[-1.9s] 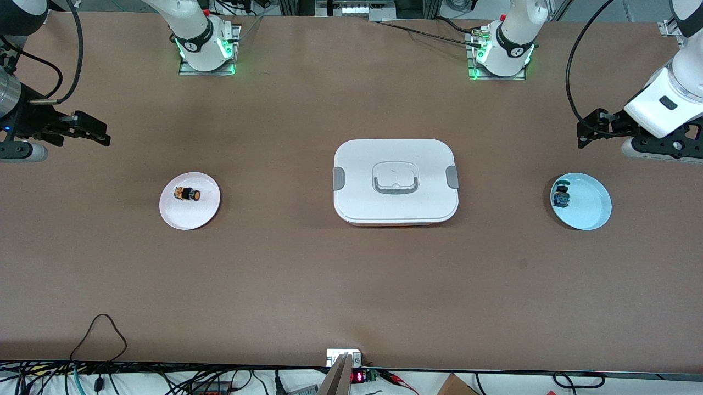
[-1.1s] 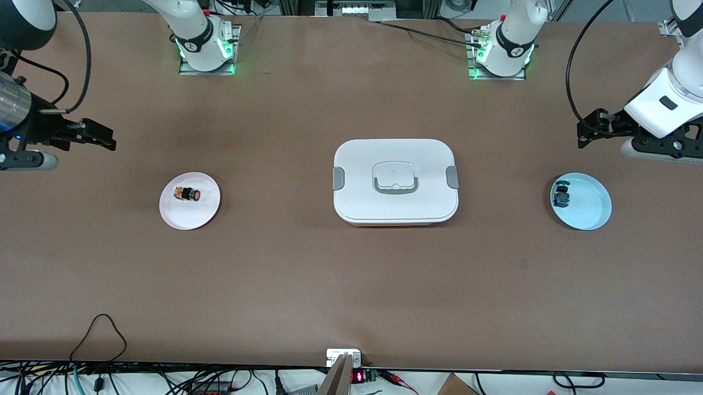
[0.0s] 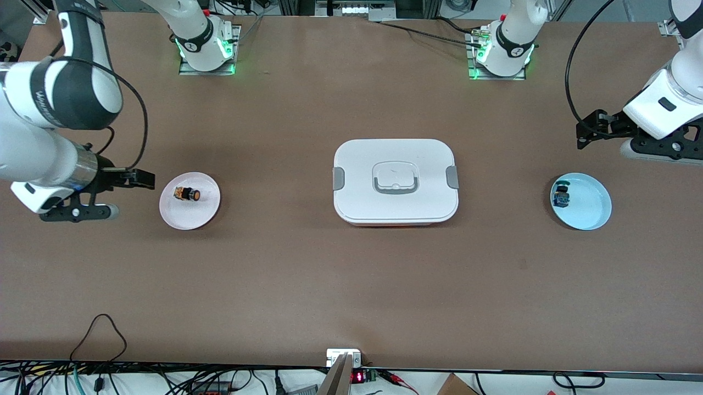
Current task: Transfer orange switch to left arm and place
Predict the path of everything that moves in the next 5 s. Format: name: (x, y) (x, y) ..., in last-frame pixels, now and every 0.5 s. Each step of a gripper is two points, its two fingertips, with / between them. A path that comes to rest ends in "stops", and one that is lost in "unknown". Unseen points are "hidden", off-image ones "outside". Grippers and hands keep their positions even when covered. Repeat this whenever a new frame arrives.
robot's right gripper: (113, 187)/(151, 186) (137, 199)/(171, 197) (152, 199)/(183, 198) (160, 199)/(190, 199) (167, 196)/(195, 197) (170, 192)/(198, 194) (173, 192)/(200, 195) (174, 194)/(200, 197) (173, 193)/(199, 198) (175, 194)/(201, 198) (180, 195)/(199, 198)

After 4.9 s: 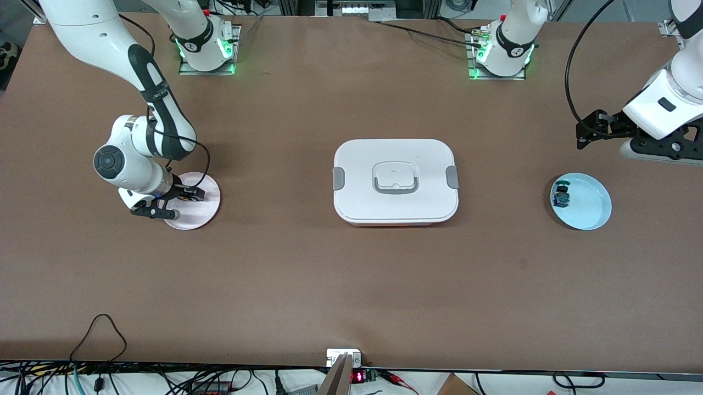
orange and black switch: (187, 194) (188, 194) (176, 200) (176, 200) (187, 196) (228, 181) (270, 165) (309, 152) (333, 148) (358, 143) (373, 139)
robot's right gripper: (180, 195)/(200, 198) (179, 197)/(199, 198) (164, 204)/(187, 204) (157, 207)/(183, 201) (184, 204)/(209, 191) (234, 194)/(251, 168) (287, 174)/(296, 140) (314, 171)/(317, 135) (341, 170)/(341, 134) (367, 164)/(368, 128) (382, 159)/(382, 124)

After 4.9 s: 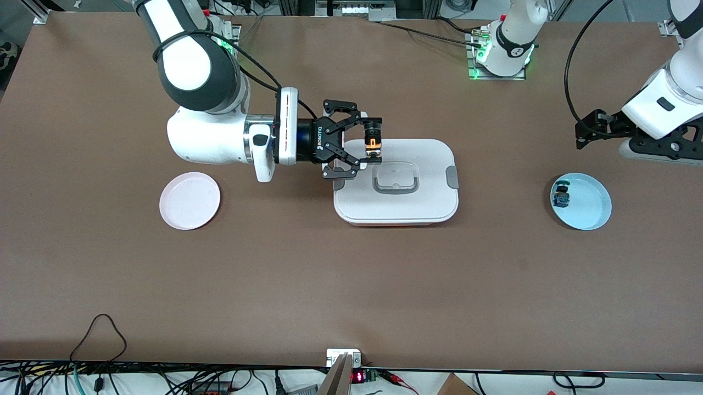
orange and black switch: (372, 139) (379, 139) (383, 138) (387, 136) (389, 136) stops
robot's left gripper: (580, 145)/(626, 150) (580, 145)/(626, 150) (580, 145)/(626, 150) (580, 145)/(626, 150) (579, 145)/(625, 150) (579, 145)/(625, 151) (579, 145)/(625, 151) (579, 145)/(625, 151) (548, 121)/(579, 131) (493, 115)/(504, 128) (452, 130)/(457, 145)
robot's right gripper: (381, 159)/(381, 124) (388, 159)/(388, 123) (393, 157)/(392, 122) (397, 155)/(396, 120) (400, 155)/(400, 120) stops

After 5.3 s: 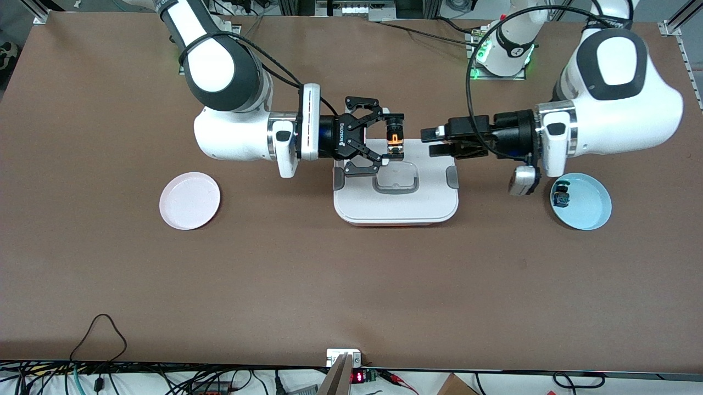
orange and black switch: (394, 135) (395, 134) (396, 133) (414, 134) (459, 145) hidden hidden hidden hidden (587, 201) (587, 201)
robot's left gripper: (425, 137)/(431, 151) (393, 139)/(402, 151) (386, 139)/(391, 145) (403, 134)/(406, 140) (447, 141)/(454, 148) (504, 155)/(515, 167) (582, 173)/(588, 187) (600, 200)/(603, 213) (587, 195)/(589, 206) (583, 193)/(586, 216) (613, 170)/(617, 202)
robot's right gripper: (404, 155)/(404, 120) (404, 155)/(404, 119) (404, 155)/(404, 119) (403, 157)/(403, 112) (400, 162)/(400, 115) (379, 175)/(379, 127) (359, 177)/(355, 130) (337, 185)/(334, 140) (267, 196)/(268, 159) (222, 190)/(241, 174) (167, 178)/(199, 170)

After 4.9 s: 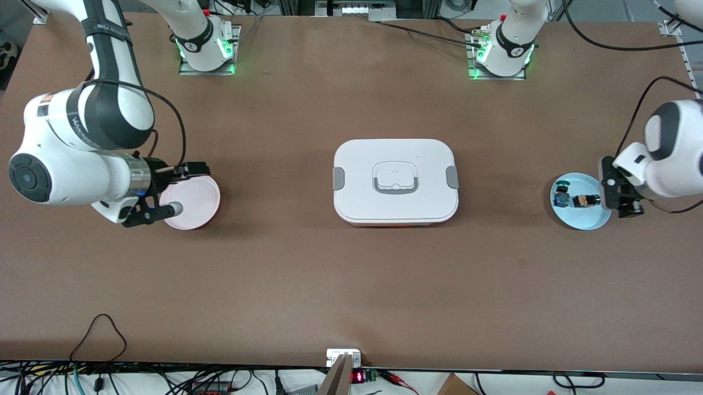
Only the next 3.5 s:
robot's left gripper: (609, 174)/(613, 206) (620, 145)/(636, 179) (586, 133)/(621, 157) (573, 146)/(615, 158) (568, 154)/(611, 153) stops
robot's right gripper: (175, 179)/(206, 171) (100, 177)/(139, 172) (77, 162)/(117, 161) (83, 161)/(122, 160) (79, 155)/(119, 154) (66, 152)/(108, 152) (68, 147)/(109, 146) (68, 147)/(109, 145)

